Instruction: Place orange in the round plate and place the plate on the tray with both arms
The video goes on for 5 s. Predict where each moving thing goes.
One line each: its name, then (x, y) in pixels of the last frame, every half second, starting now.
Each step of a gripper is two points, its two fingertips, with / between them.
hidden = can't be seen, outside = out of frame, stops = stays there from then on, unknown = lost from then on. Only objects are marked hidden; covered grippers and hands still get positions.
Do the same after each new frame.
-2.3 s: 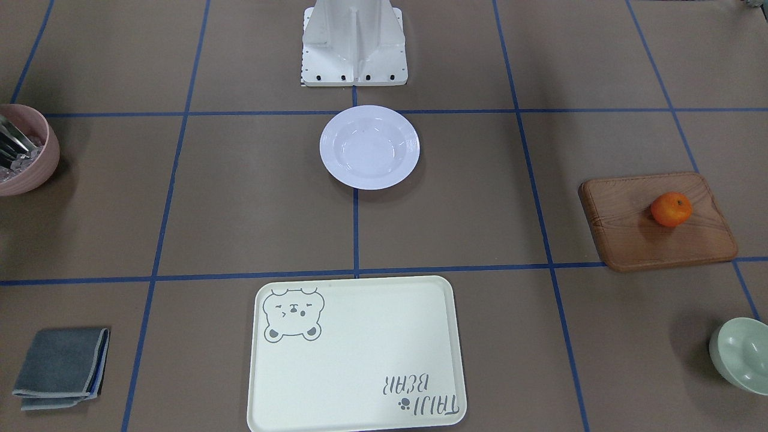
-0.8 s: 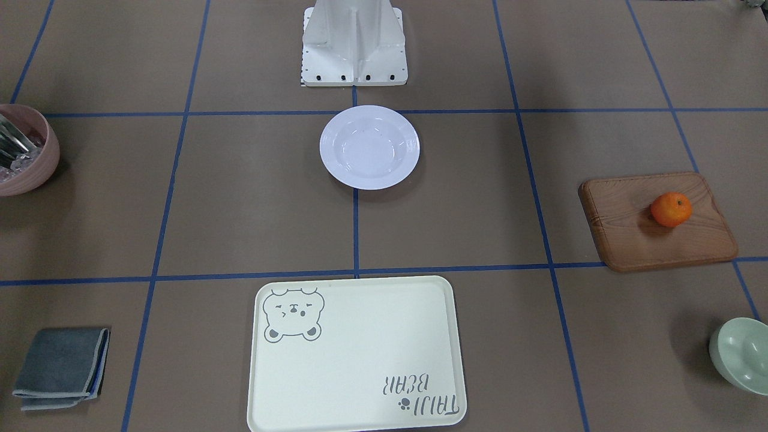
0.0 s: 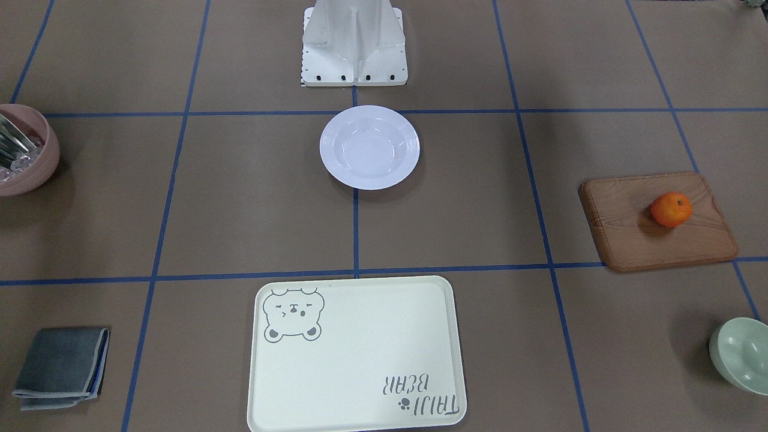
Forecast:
orange fruit: (671, 209) (671, 209) (671, 209) (671, 209) (671, 209) (654, 206) (633, 201) (591, 191) (479, 163) (416, 150) (394, 149)
robot's left gripper: outside outside/(743, 172) (736, 203)/(694, 196) (709, 217)/(669, 211) (698, 218)/(659, 212) (683, 217)/(649, 210) (663, 213)/(634, 206) (607, 197)/(577, 194) (476, 164)/(445, 166) (395, 145)/(366, 150) (382, 149)/(353, 155)
robot's right gripper: outside (42, 180)/outside (127, 170)/(75, 179) (134, 170)/(83, 178) (134, 171)/(82, 179) (133, 172)/(81, 181) (135, 172)/(84, 180) (161, 164)/(114, 174) (201, 160)/(161, 168) (220, 158)/(182, 165) (224, 157)/(186, 164)

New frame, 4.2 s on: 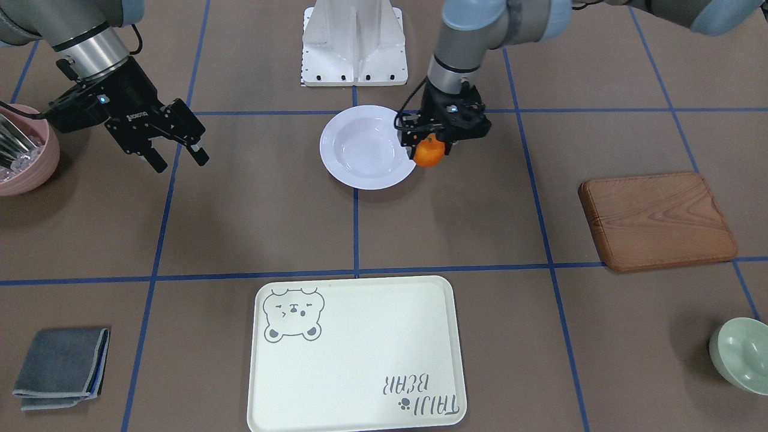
orange fruit: (428, 150) (406, 150) (384, 149) (366, 149) (366, 149) (366, 149) (366, 149) (366, 149) (366, 149) (368, 152) (371, 159)
robot's left gripper: (429, 147)/(399, 151) (383, 146)/(354, 152) (385, 151)/(354, 157) (398, 142)/(358, 146) (485, 160)/(441, 163) (607, 184)/(558, 187) outside/(724, 172) outside outside outside outside
robot's right gripper: (214, 159)/(175, 166) (222, 158)/(184, 165) (225, 157)/(187, 164) (237, 153)/(202, 159) (270, 139)/(243, 144) (302, 111)/(280, 116) (315, 92)/(295, 98) (340, 94)/(324, 98) (341, 119)/(326, 121) (346, 135)/(331, 135) (344, 140)/(340, 140)

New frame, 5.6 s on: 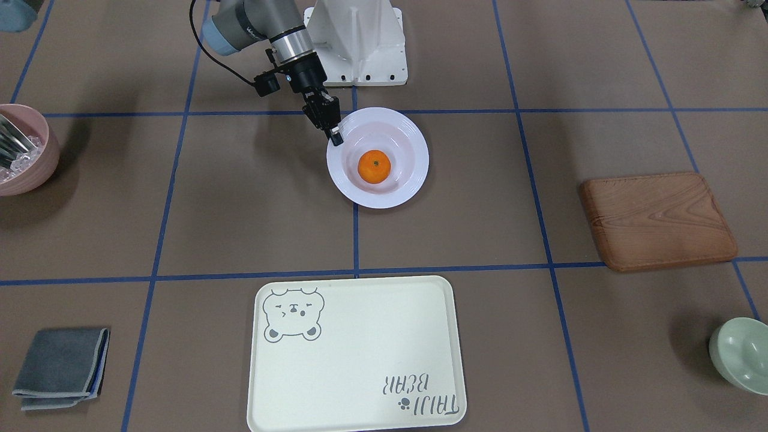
orange fruit: (374, 167) (385, 198) (396, 228) (390, 297) (372, 373) (369, 376) (366, 378) stops
white round plate: (378, 157) (384, 185) (390, 212) (385, 278) (372, 353) (371, 358) (370, 362) stops
robot's right gripper: (343, 143)/(340, 143) (349, 144)/(348, 145) (353, 160)/(352, 160) (352, 241)/(352, 241) (335, 325)/(335, 324) (339, 327)/(338, 325) (357, 298)/(344, 290) (341, 299)/(303, 288) (240, 290)/(190, 287) (70, 280)/(8, 287) outside

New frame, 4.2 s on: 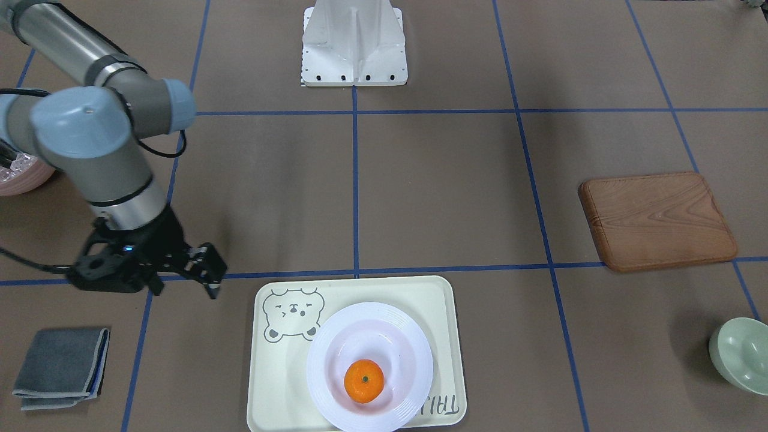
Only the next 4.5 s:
robot's right gripper: (165, 287)/(109, 288) (2, 268)/outside outside outside outside stops

